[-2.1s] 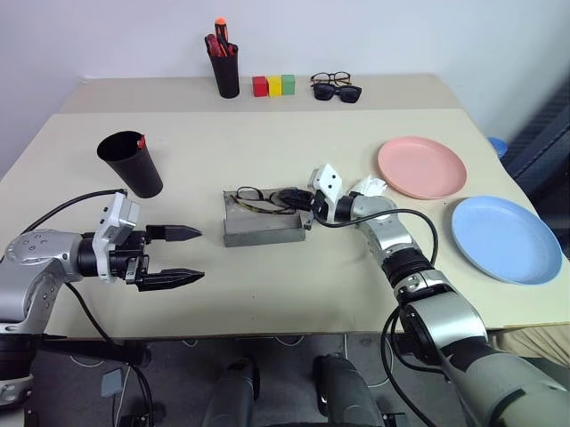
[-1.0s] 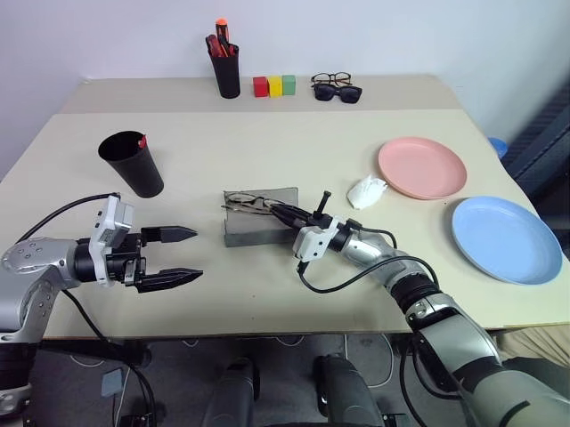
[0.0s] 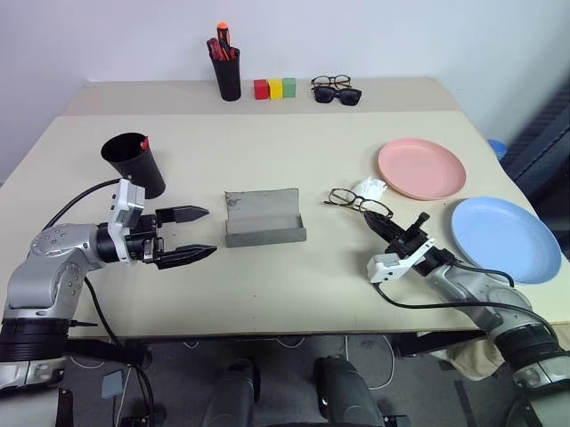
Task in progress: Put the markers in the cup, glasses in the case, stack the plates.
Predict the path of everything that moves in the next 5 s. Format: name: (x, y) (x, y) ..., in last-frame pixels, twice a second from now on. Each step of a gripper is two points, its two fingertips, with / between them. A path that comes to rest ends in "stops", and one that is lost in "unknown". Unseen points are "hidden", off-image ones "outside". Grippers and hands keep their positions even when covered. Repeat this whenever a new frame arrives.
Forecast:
tortoiseshell glasses: (359, 204) (367, 209) (371, 213) (376, 217) (378, 223) (374, 247) (375, 251) (372, 251) (367, 254) (370, 254) (372, 255)
blue plate: (507, 240) (509, 242) (511, 244) (514, 246) stops
left gripper: (209, 213)/(217, 248) (219, 216)/(224, 252) (229, 218)/(231, 255) (239, 222)/(239, 259) (241, 228)/(243, 266) (234, 229)/(238, 267) (236, 226)/(240, 264) (234, 231)/(238, 268) (230, 226)/(234, 262) (232, 216)/(235, 252) (232, 227)/(234, 262)
right gripper: (363, 214)/(365, 211) (375, 220)/(384, 208) (386, 225)/(403, 203) (396, 218)/(421, 188) (399, 183)/(432, 160) (389, 224)/(420, 203) (401, 193)/(440, 176) (395, 226)/(431, 211) (388, 242)/(423, 227) (415, 236)/(460, 229) (392, 238)/(430, 230)

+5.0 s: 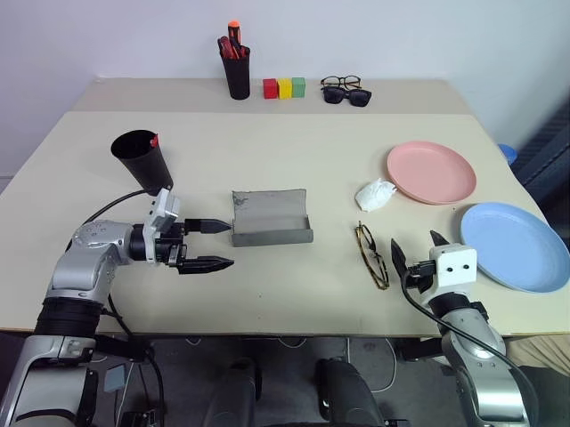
tortoiseshell glasses: (372, 255) (369, 257) (361, 262) (358, 259) (357, 258) (355, 245) (352, 234) stops
left gripper: (232, 227)/(234, 262) (234, 230)/(236, 267) (235, 230)/(237, 266) (233, 236)/(236, 272) (229, 238)/(233, 274) (223, 239)/(229, 276) (221, 239)/(227, 277) (230, 234)/(238, 270) (232, 230)/(240, 267) (230, 235)/(238, 271) (229, 240)/(236, 276)
right gripper: (392, 238)/(430, 230) (372, 246)/(410, 236) (358, 248)/(391, 236) (354, 241)/(385, 227) (357, 238)/(389, 223) (341, 226)/(370, 208) (334, 218)/(361, 199) (365, 234)/(392, 208) (356, 236)/(383, 209) (348, 236)/(364, 220) (343, 237)/(344, 232)

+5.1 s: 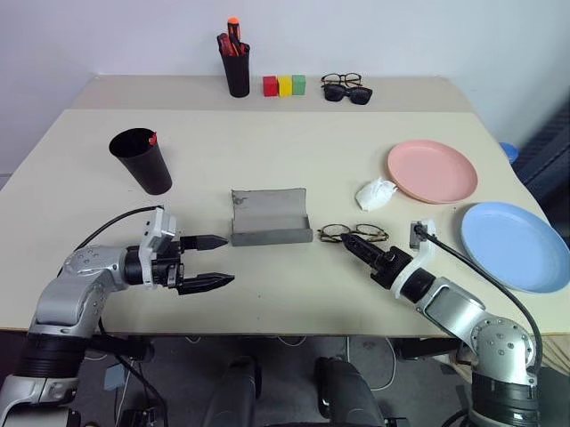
tortoiseshell glasses: (351, 234) (351, 234) (351, 234) (349, 237) (348, 234) (348, 234) (346, 234) (343, 232) (343, 232) (342, 229) (338, 222)
left gripper: (229, 241)/(235, 278) (225, 242)/(232, 278) (225, 243)/(232, 280) (222, 242)/(228, 281) (223, 241)/(229, 279) (223, 239)/(231, 277) (223, 241)/(232, 279) (219, 245)/(228, 283) (217, 246)/(227, 283) stops
right gripper: (342, 238)/(340, 234) (351, 230)/(349, 225) (349, 229)/(348, 223) (351, 227)/(349, 222) (355, 230)/(353, 225) (351, 227)/(350, 222) (342, 225)/(340, 220) (338, 222)/(336, 217) (334, 225)/(331, 218) (333, 225)/(330, 218) (337, 224)/(336, 220)

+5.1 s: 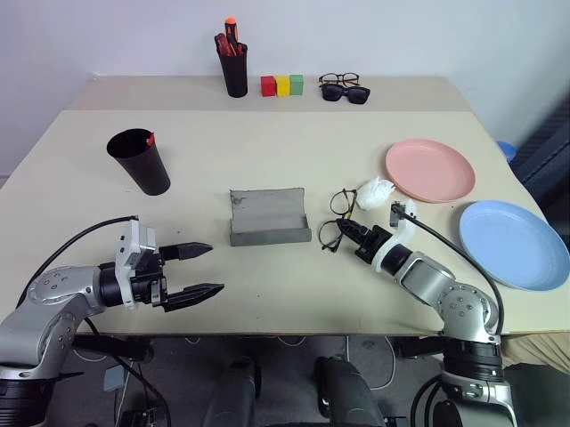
tortoiseshell glasses: (338, 221) (310, 202) (279, 199) (265, 216) (260, 226) (265, 227) (266, 227) (266, 227) hidden hidden hidden
gray glasses case: (269, 218) (267, 219) (263, 220) (257, 223) (257, 224) (263, 224) (265, 224) (265, 224) (263, 233) (264, 239) (265, 239)
blue plate: (514, 246) (512, 244) (508, 240) (504, 238) (506, 239) (514, 244) stops
left gripper: (213, 247)/(224, 286) (214, 247)/(225, 285) (214, 250)/(224, 287) (211, 254)/(221, 292) (211, 248)/(222, 286) (215, 210)/(223, 227) (230, 172)/(232, 177) (244, 181)/(245, 185) (248, 210)/(249, 214) (273, 207)/(274, 210) (310, 197)/(313, 221)
right gripper: (338, 223)/(337, 220) (310, 207)/(311, 203) (280, 206)/(282, 202) (269, 219)/(271, 214) (267, 217)/(269, 202) (329, 250)/(335, 232) (355, 272)/(365, 253) (354, 271)/(366, 252) (351, 260)/(364, 242) (384, 247)/(400, 234) (427, 240)/(446, 233)

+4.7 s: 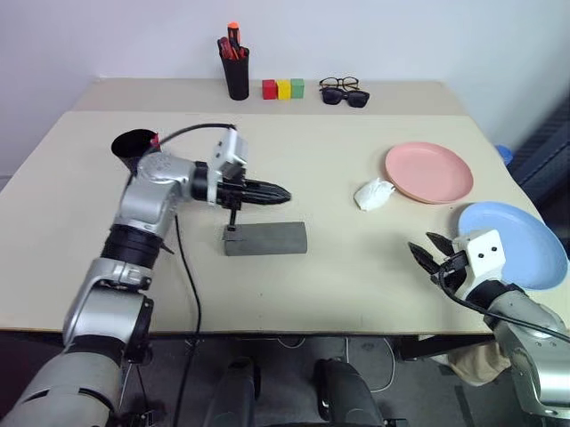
blue plate: (513, 245) (513, 245) (513, 244) (497, 217) (460, 151) (431, 165) (424, 166) stops
crumpled white tissue: (373, 193) (373, 193) (373, 193) (373, 193) (373, 193) (373, 193) (367, 193) (368, 193) (402, 140) (406, 155) (396, 158)
left gripper: (290, 195)/(291, 198) (323, 199)/(327, 236) (332, 198)/(335, 236) (328, 200)/(333, 239) (316, 208)/(323, 246) (301, 210)/(313, 246) (305, 215)/(313, 254) (295, 206)/(306, 246) (297, 199)/(313, 238) (290, 186)/(312, 219) (258, 193)/(282, 222)
right gripper: (408, 242)/(426, 233) (440, 239)/(459, 233) (453, 242)/(465, 238) (445, 220)/(453, 217) (414, 161)/(419, 157) (401, 173)/(408, 164) (353, 184)/(375, 174) (354, 196)/(371, 186) (388, 146)/(403, 138) (414, 147)/(436, 135) (410, 182)/(431, 168)

